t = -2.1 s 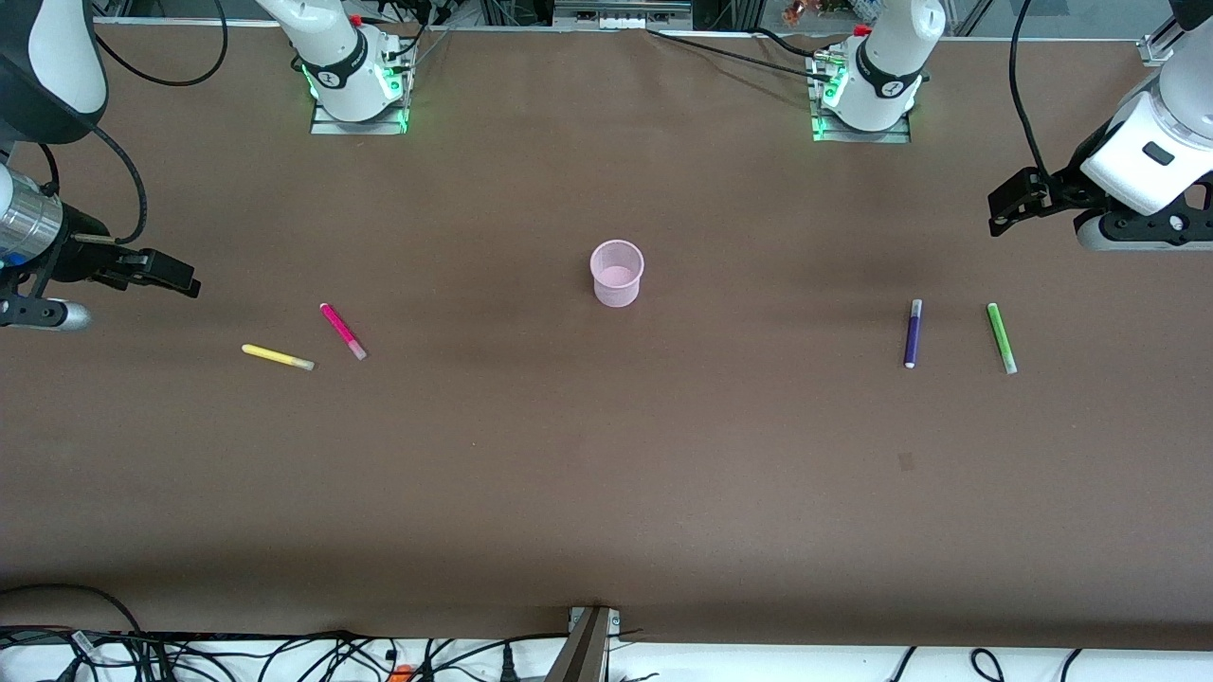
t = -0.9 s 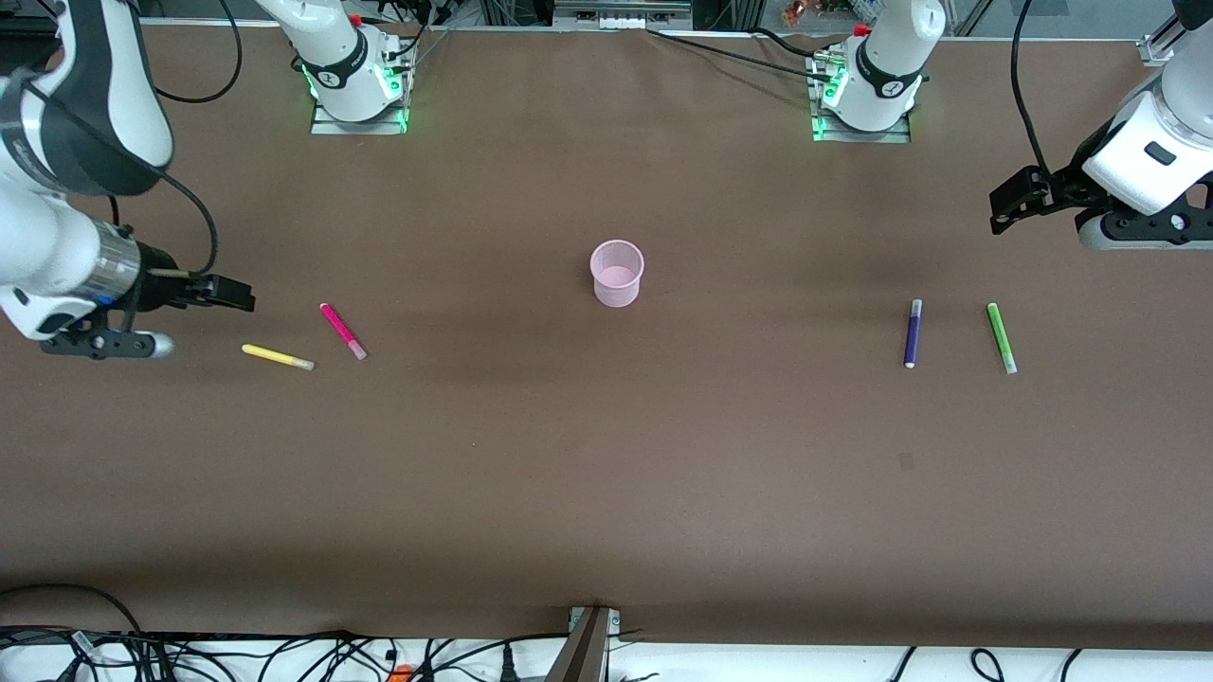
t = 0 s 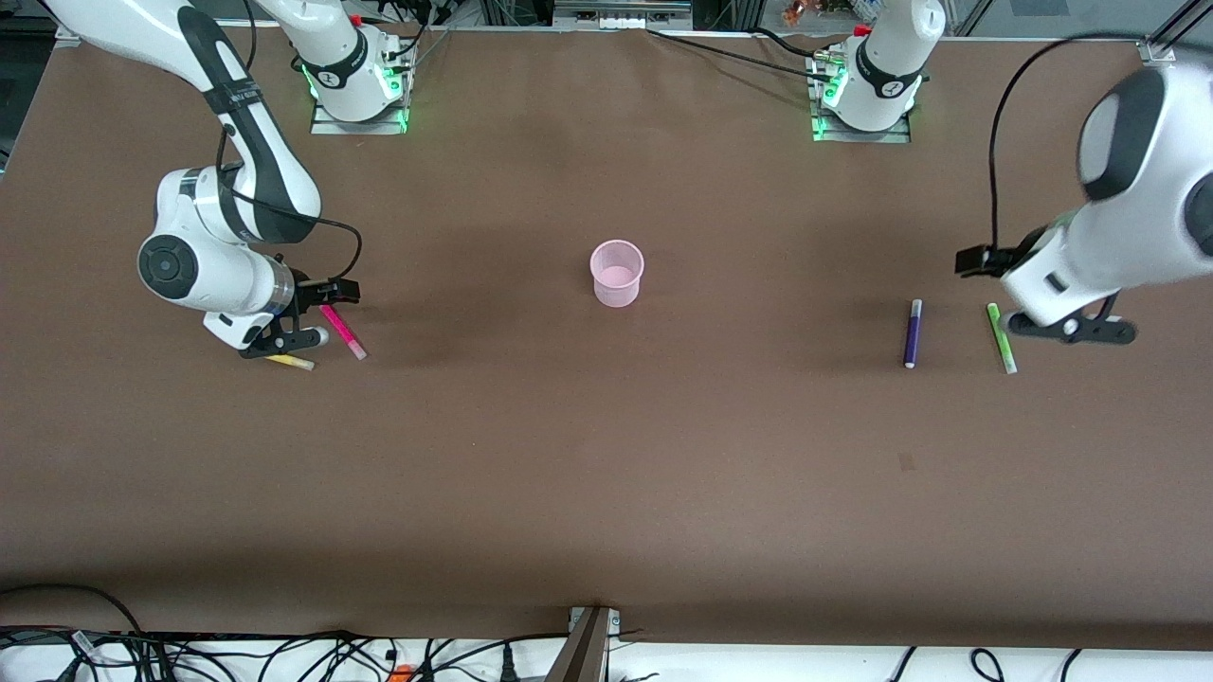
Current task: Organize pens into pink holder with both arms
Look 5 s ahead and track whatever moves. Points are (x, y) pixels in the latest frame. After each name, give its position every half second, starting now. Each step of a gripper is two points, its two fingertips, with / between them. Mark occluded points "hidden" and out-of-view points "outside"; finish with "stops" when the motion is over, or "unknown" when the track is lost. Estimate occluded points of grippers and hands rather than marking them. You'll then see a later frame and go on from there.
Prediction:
pink pen: (343, 332) (343, 332) (343, 332) (342, 333) (344, 339) (378, 331) (419, 321) (455, 318) (484, 281) (527, 234) (553, 236)
purple pen: (912, 333) (912, 333) (912, 333) (914, 333) (916, 331) (921, 330) hidden hidden (800, 337) (786, 331) (784, 328)
robot's left gripper: (964, 270)/(1032, 276) (921, 335)/(980, 349) (900, 339)/(950, 350) (895, 350)/(931, 358) (907, 357)/(918, 360) (901, 350)/(910, 354) (833, 331)/(842, 337) (786, 329)/(793, 337) (775, 333)/(779, 344) (760, 328)/(761, 340) (763, 321)/(762, 333)
robot's right gripper: (305, 308)/(353, 298) (306, 313)/(351, 297) (311, 328)/(353, 313) (325, 327)/(339, 322) (328, 330)/(337, 327) (353, 316)/(362, 310) (390, 304)/(399, 298) (430, 300)/(439, 294) (461, 263)/(469, 256) (507, 222)/(511, 215) (548, 215)/(550, 209)

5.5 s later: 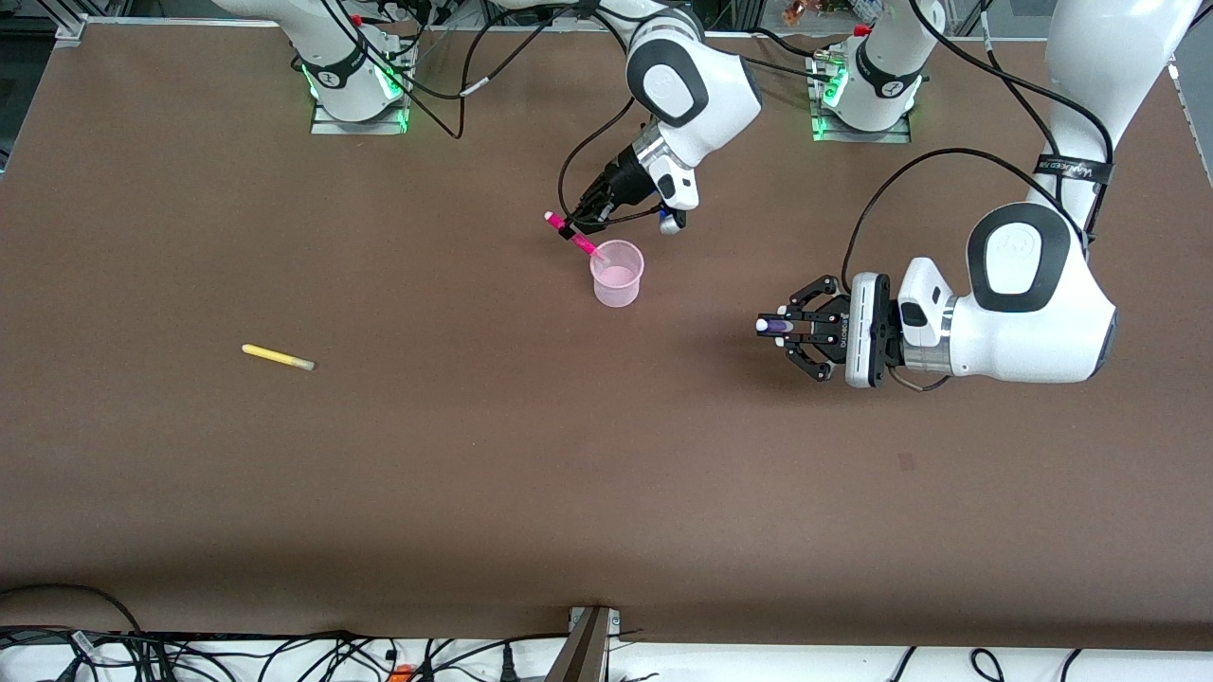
pink pen: (578, 239) (585, 249) (599, 261) (613, 272) (620, 277) stops
purple pen: (783, 326) (781, 326) (781, 326) (779, 325) (766, 317) (699, 277) hidden hidden hidden hidden (612, 269)
robot's left gripper: (760, 319)/(760, 331) (760, 319)/(759, 332) (759, 319)/(758, 332) (759, 319)/(758, 332) (752, 314)/(751, 326) (683, 268)/(680, 280) (604, 251)/(601, 262) (585, 232)/(582, 243) (590, 212)/(580, 252) (606, 184)/(614, 242) (712, 207)/(739, 263)
robot's right gripper: (563, 236)/(564, 230) (573, 246)/(574, 241) (573, 251)/(575, 245) (570, 258)/(577, 236) (482, 265)/(516, 231) (327, 310)/(392, 278) (174, 347)/(245, 332) (175, 335)/(235, 331) (142, 301)/(201, 302) (138, 299)/(197, 302) (127, 293)/(186, 298)

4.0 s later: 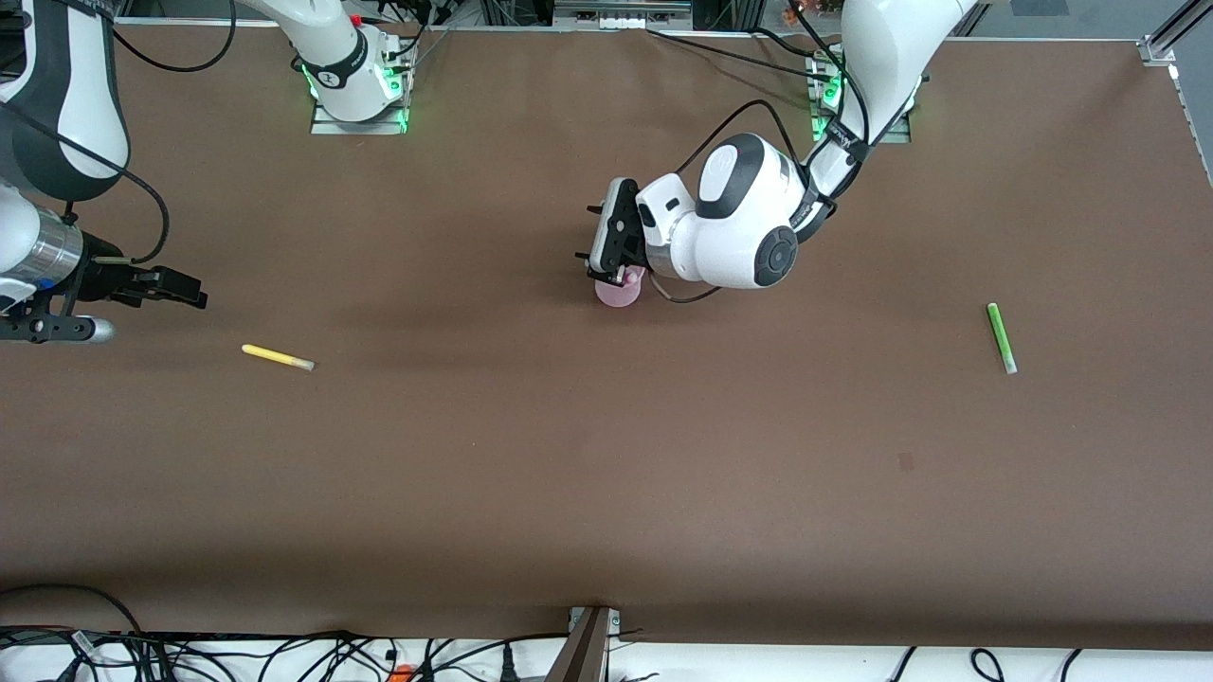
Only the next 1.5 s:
robot's left gripper: (590, 212)/(580, 252) (606, 184)/(615, 242) (716, 208)/(743, 265) (840, 226)/(896, 272)

